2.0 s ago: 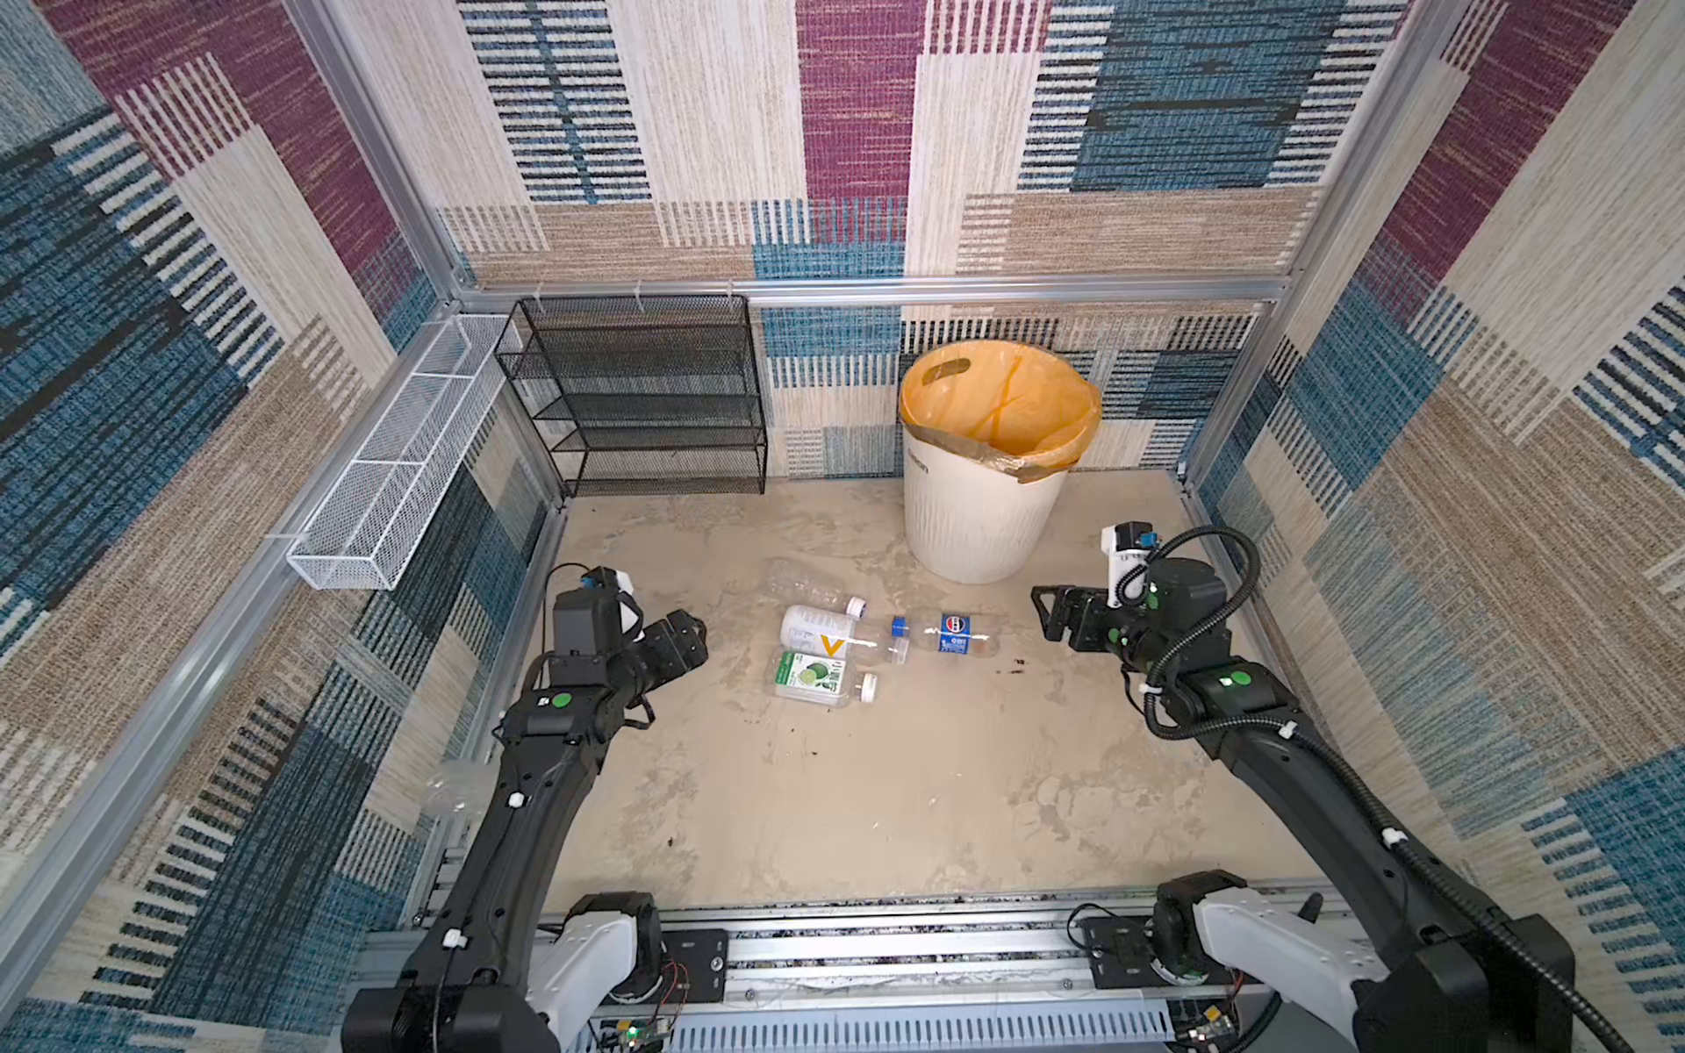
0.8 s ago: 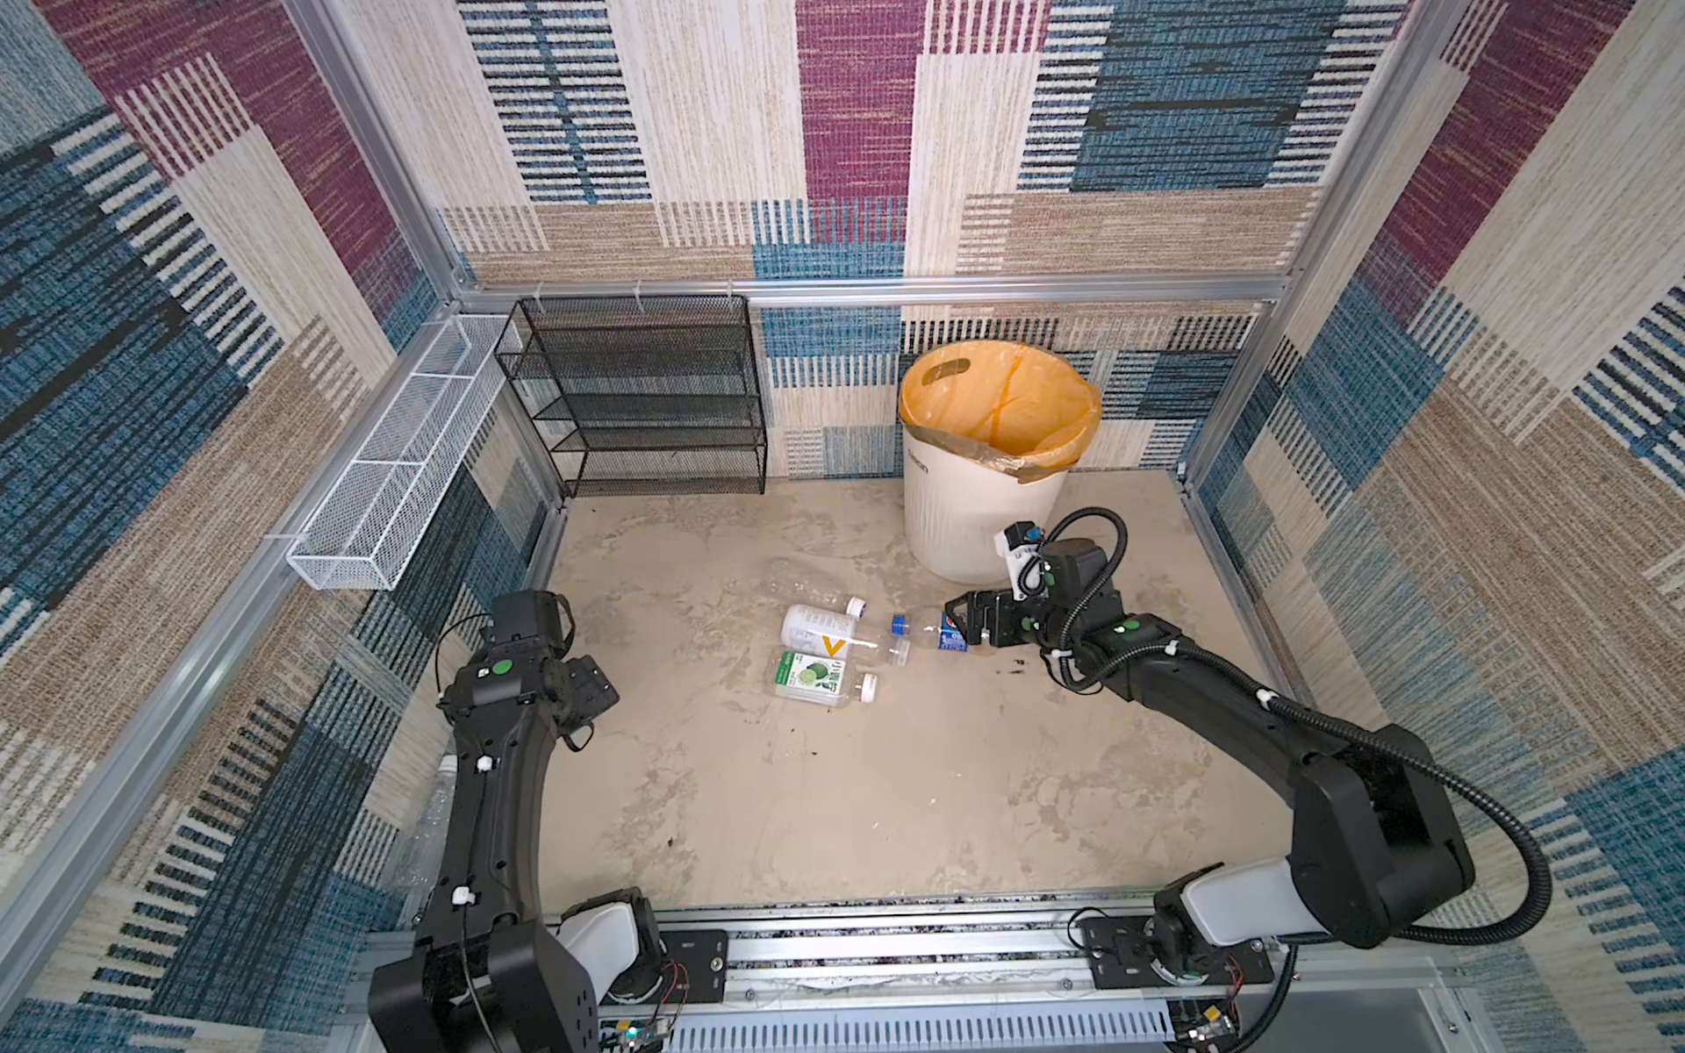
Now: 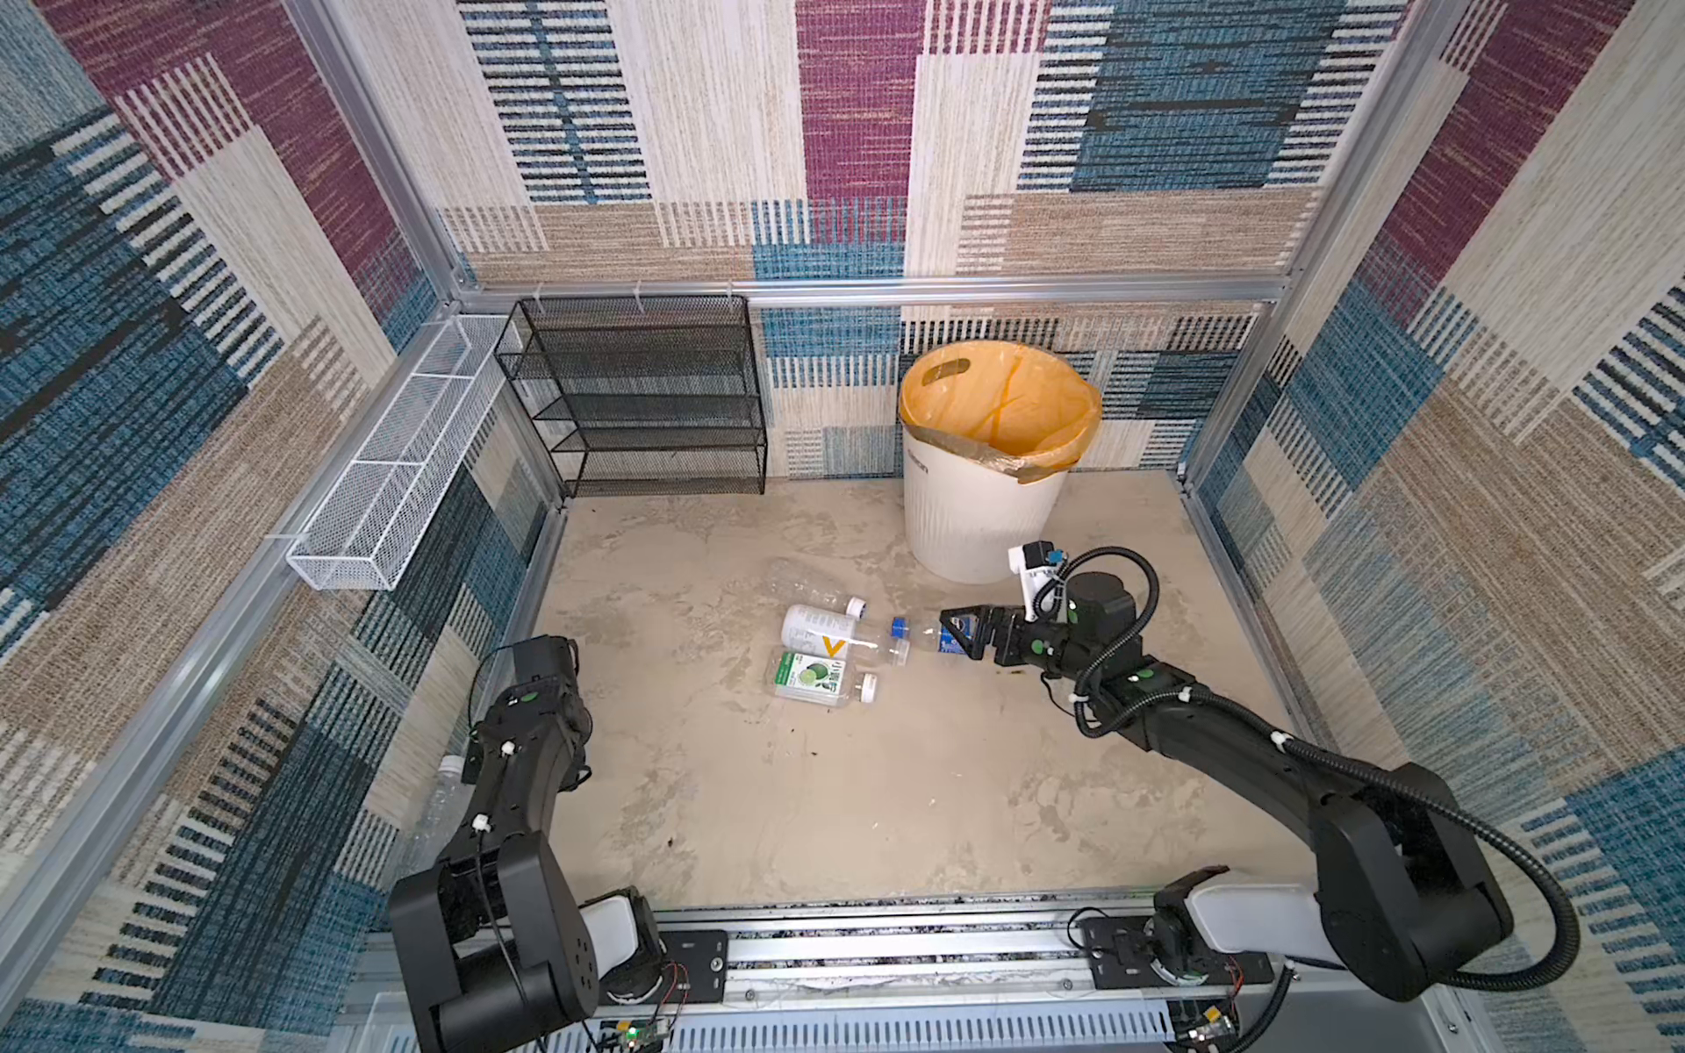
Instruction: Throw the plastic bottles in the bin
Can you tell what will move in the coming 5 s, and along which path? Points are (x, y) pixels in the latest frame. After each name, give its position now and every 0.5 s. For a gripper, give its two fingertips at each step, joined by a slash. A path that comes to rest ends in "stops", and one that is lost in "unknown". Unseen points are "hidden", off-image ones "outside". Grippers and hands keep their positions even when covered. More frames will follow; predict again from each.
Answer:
clear unlabeled bottle: (437, 819) hidden hidden hidden hidden hidden (708, 495) (776, 484) (889, 465) (979, 450) (979, 450)
robot's left gripper: (473, 771)/(539, 777) (417, 781)/(483, 789) (404, 805)/(471, 815) (390, 833)/(457, 839) (421, 815)/(464, 818) (505, 678)/(545, 680) (657, 615)/(688, 605) (851, 305)/(898, 292) (736, 376)/(792, 359) (646, 559)/(720, 565) (664, 585)/(732, 593)
robot's right gripper: (942, 616)/(983, 615) (946, 616)/(987, 615) (938, 602)/(979, 605) (946, 601)/(988, 609) (954, 598)/(994, 608) (973, 595)/(1016, 604) (1006, 621)/(1056, 634) (1008, 604)/(1059, 620) (1015, 608)/(1072, 619) (945, 632)/(1003, 610) (935, 640)/(979, 599)

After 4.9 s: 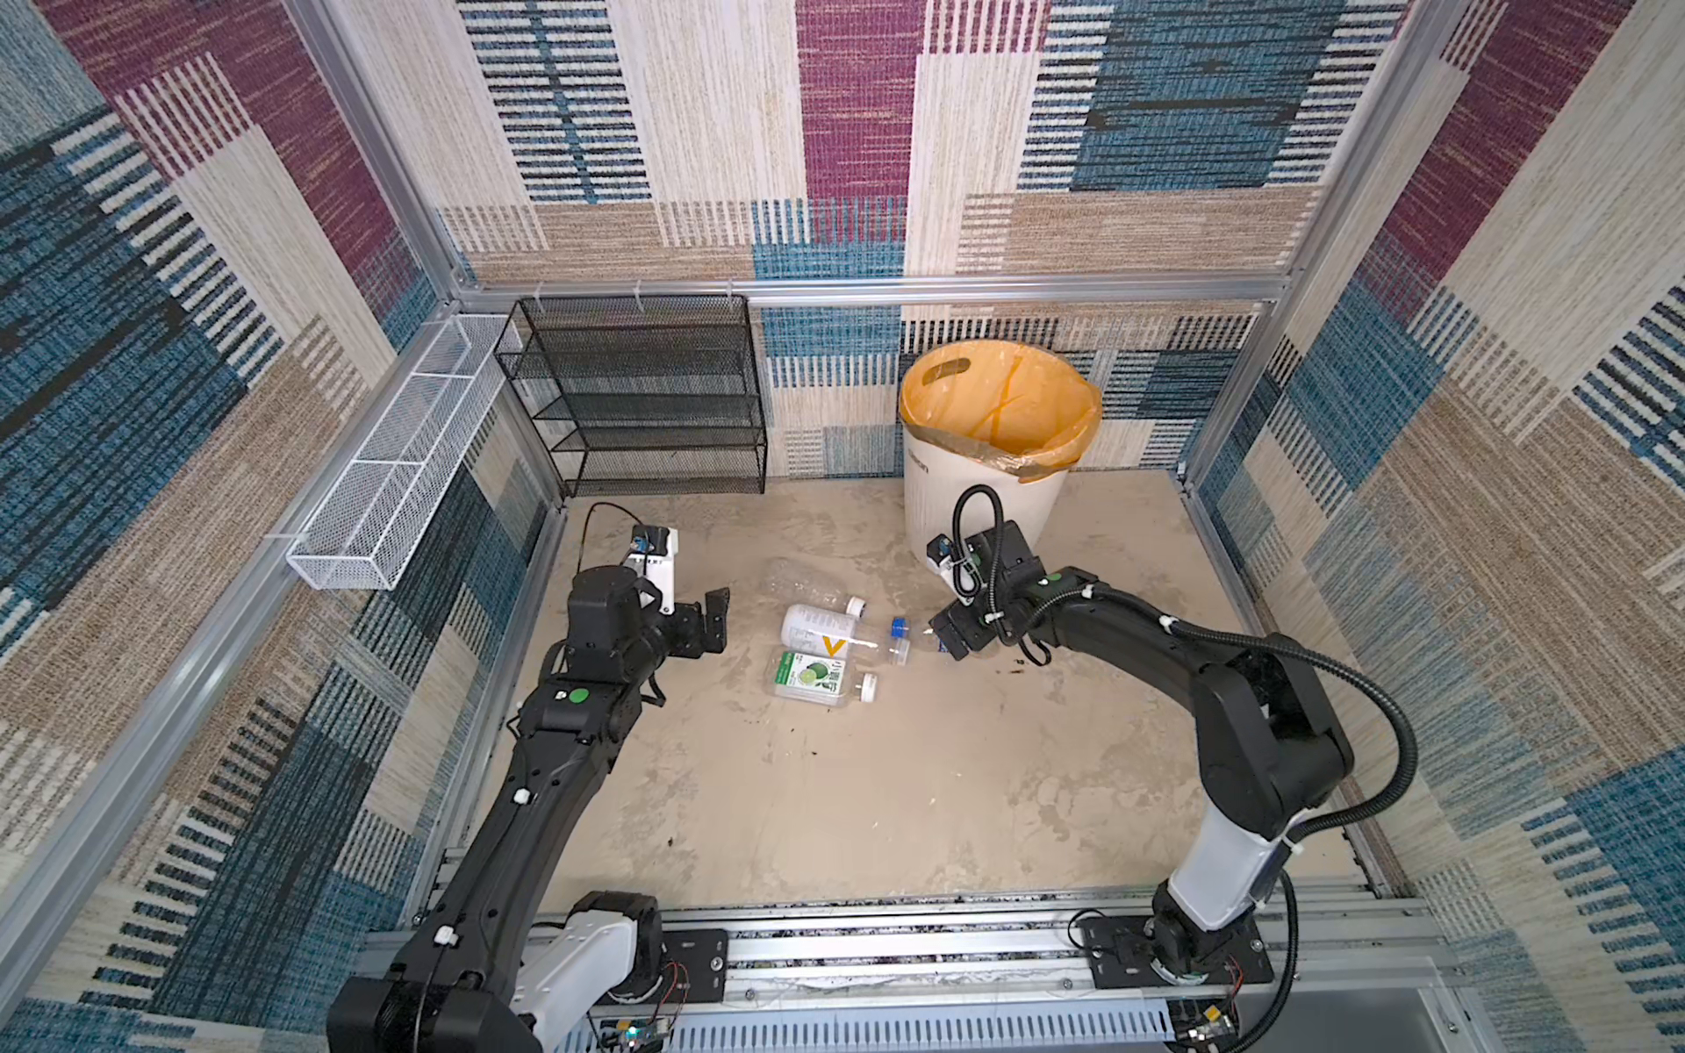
blue-capped Pepsi bottle: (948, 634) (945, 629) (951, 619) (1098, 497) (1245, 375) (1047, 405) (990, 427) stops
robot's left gripper: (657, 587)/(727, 593) (677, 583)/(740, 593) (679, 584)/(740, 593) (696, 584)/(750, 593) (721, 586)/(771, 598) (745, 613)/(797, 638) (787, 664)/(827, 706) (805, 650)/(830, 701) (815, 651)/(830, 703) (812, 659)/(822, 708) (810, 680)/(820, 717)
robot's right gripper: (938, 632)/(985, 592) (931, 660)/(967, 620) (951, 644)/(974, 624) (1053, 592)/(1093, 577) (1291, 467)/(1358, 467) (1064, 354)/(1154, 348) (1104, 437)/(1195, 436) (1067, 525)/(1144, 521) stops

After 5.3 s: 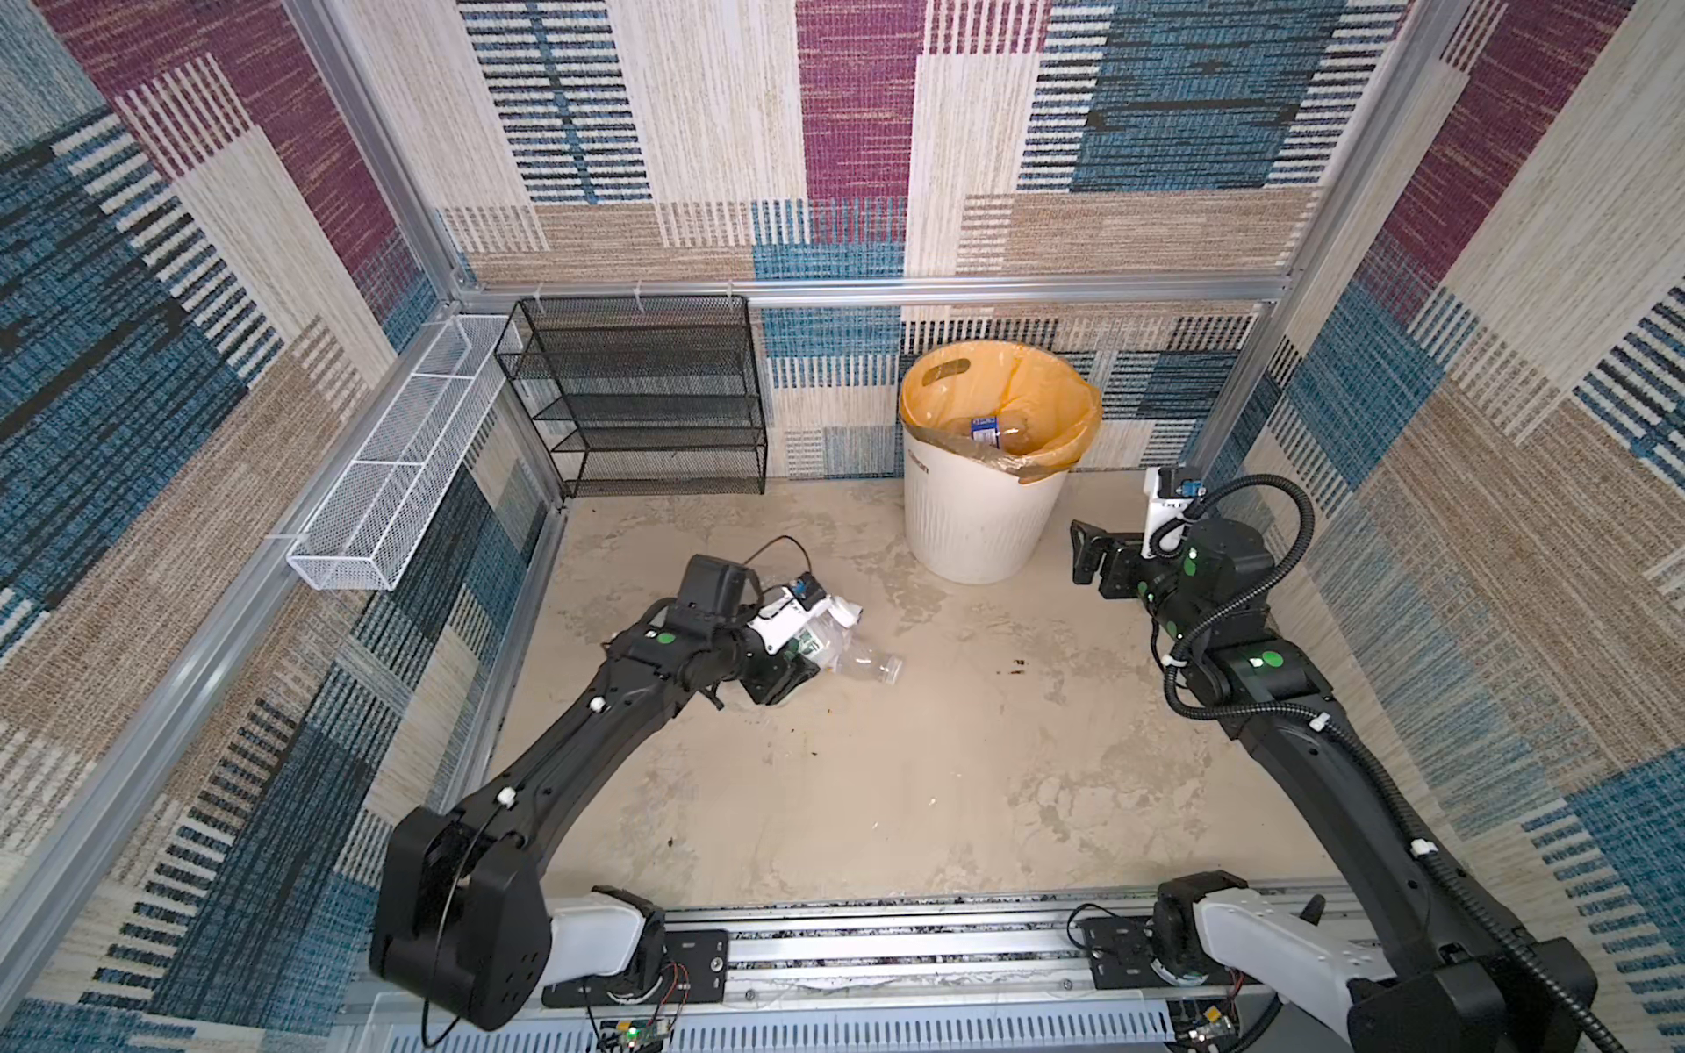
green-label bottle: (803, 648) (763, 537) (961, 355) hidden hidden hidden hidden hidden hidden hidden hidden
white-label bottle with yellow V: (835, 650) (832, 645) (835, 637) (832, 645) (833, 642) (834, 641) (829, 645) (817, 657) (809, 657) (806, 648) (911, 537)
robot's left gripper: (789, 637)/(814, 670) (755, 546)/(785, 537) (847, 341)/(874, 316) (712, 397)/(763, 382) (668, 570)/(735, 573) (651, 570)/(720, 572) (645, 574)/(706, 573) (642, 574)/(701, 572) (640, 573)/(698, 571) (642, 574)/(696, 570) (660, 574)/(707, 572)
robot's right gripper: (1074, 524)/(1150, 524) (1063, 539)/(1135, 541) (1056, 538)/(1126, 541) (1034, 549)/(1098, 543) (906, 624)/(957, 584) (836, 629)/(874, 579) (833, 669)/(862, 621) (821, 695)/(841, 653) (794, 689)/(816, 644) (793, 669)/(811, 635) (890, 557)/(929, 527)

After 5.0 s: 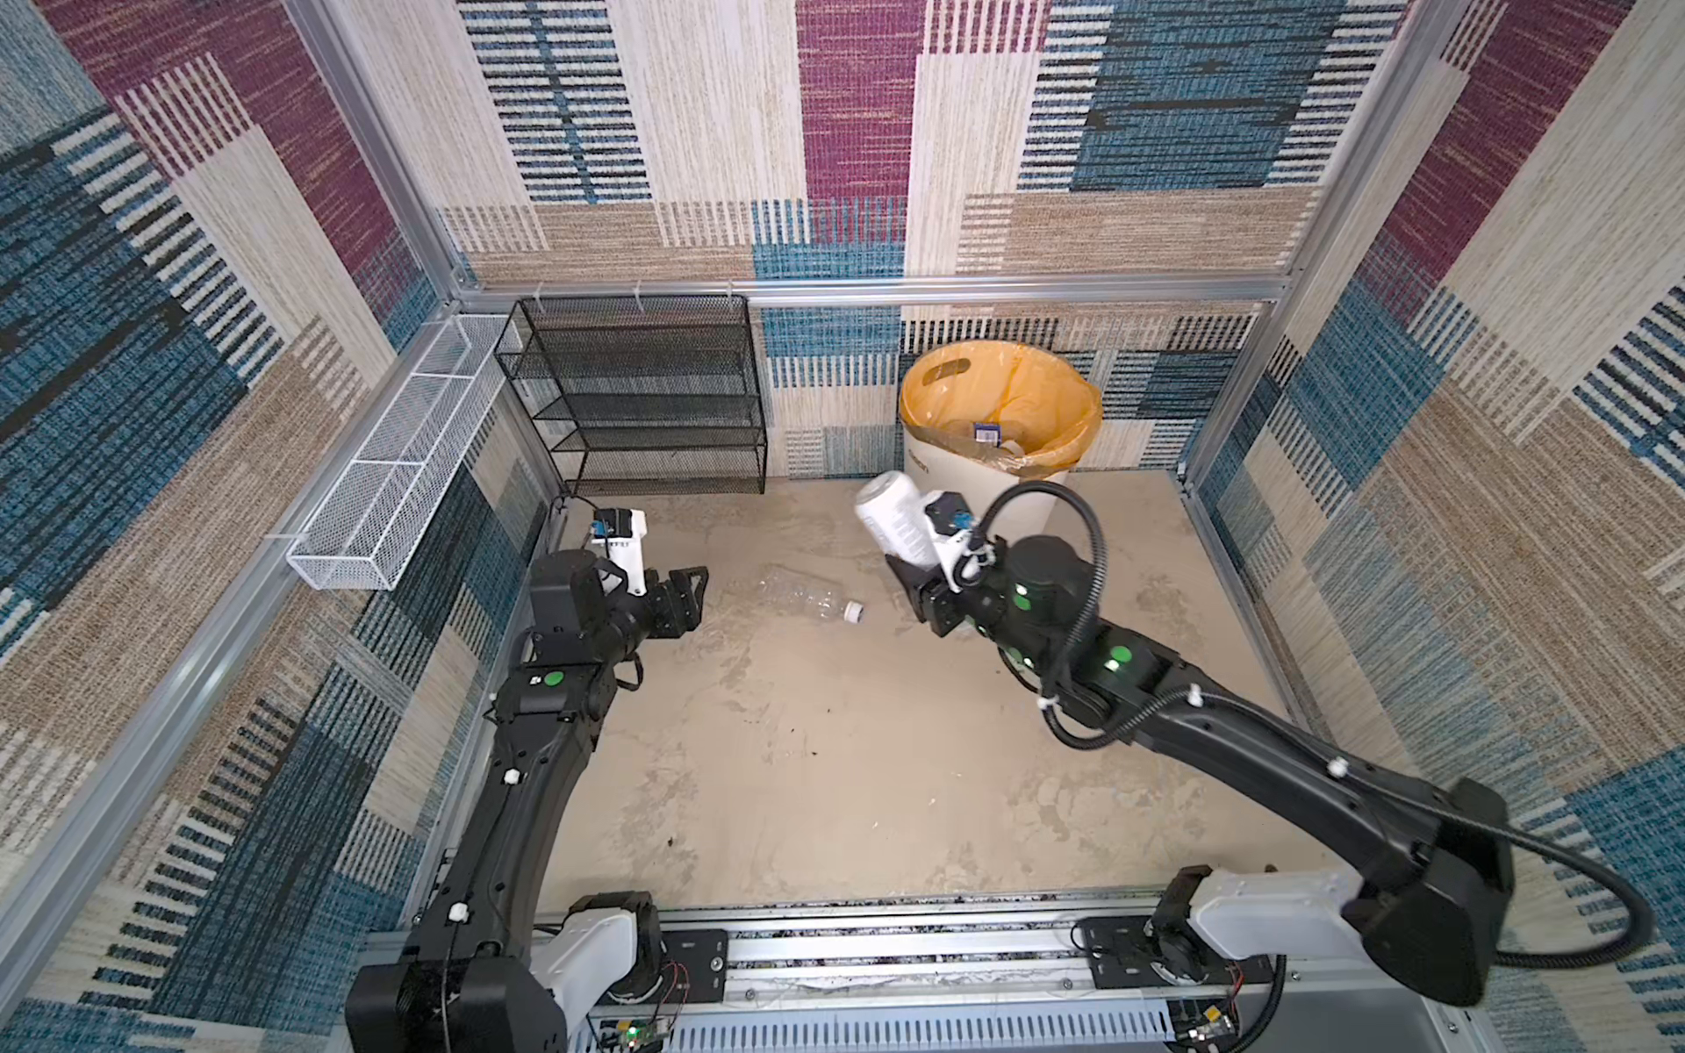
white-label bottle with yellow V: (911, 537) (991, 430) (1005, 354) (1011, 403) stops
clear white-capped bottle: (808, 598) (808, 598) (808, 598) (808, 598) (808, 598) (808, 598) (793, 592) (775, 600) (898, 422) (961, 423) (969, 434)
robot's left gripper: (660, 574)/(707, 572) (750, 589)/(797, 610) (786, 572)/(832, 617) (802, 566)/(835, 621) (821, 553)/(838, 611) (815, 569)/(823, 623) (796, 579)/(808, 612) (763, 605)/(795, 607) (864, 340)/(908, 323) (805, 342)/(846, 318) (645, 583)/(709, 565)
robot's right gripper: (892, 556)/(931, 526) (1203, 344)/(1290, 345) (1025, 243)/(1119, 237) (1092, 340)/(1190, 338) (1136, 496)/(1224, 509) (1125, 514)/(1207, 527) (1123, 512)/(1203, 525) (1102, 538)/(1176, 552) (1097, 543)/(1168, 558) (1096, 545)/(1167, 560) (1096, 591)/(1169, 605)

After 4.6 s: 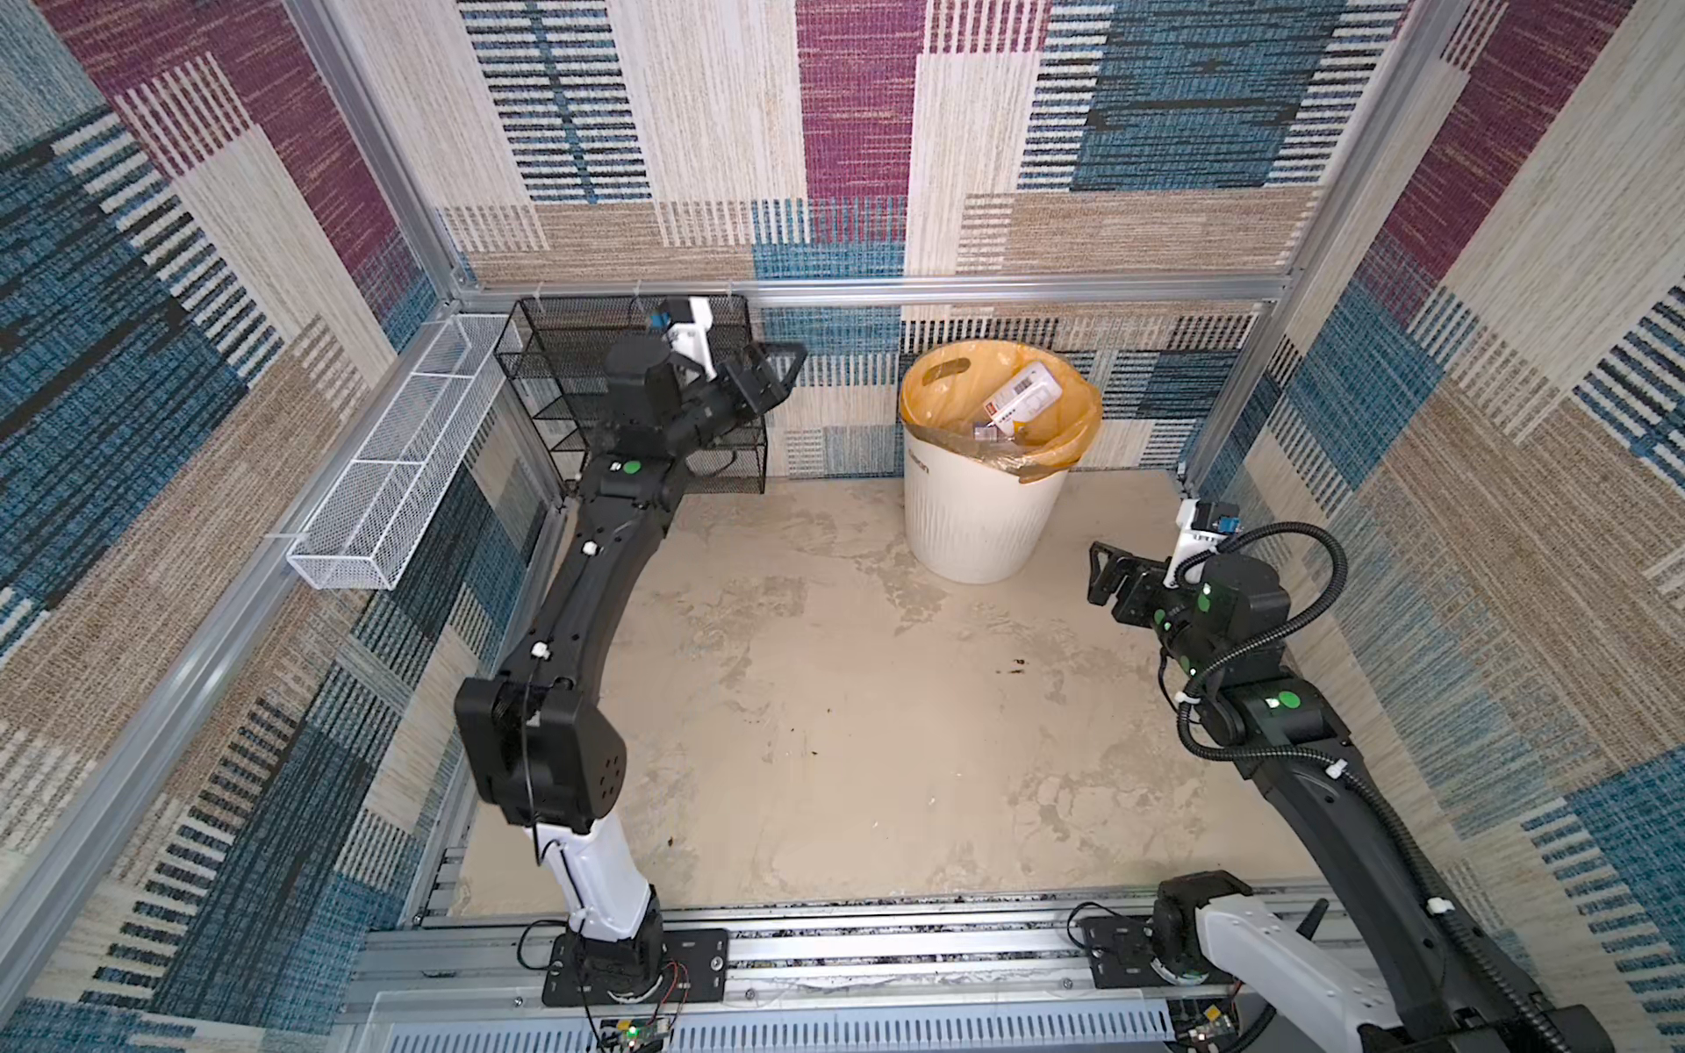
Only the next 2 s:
robot's left gripper: (762, 379)/(801, 352) (629, 626)/(696, 608) (599, 638)/(669, 618) (628, 647)/(694, 639) (628, 634)/(694, 628)
robot's right gripper: (1095, 547)/(1165, 562) (1103, 607)/(1176, 622) (1120, 622)/(1191, 644) (1095, 612)/(1165, 619) (1090, 609)/(1159, 612)

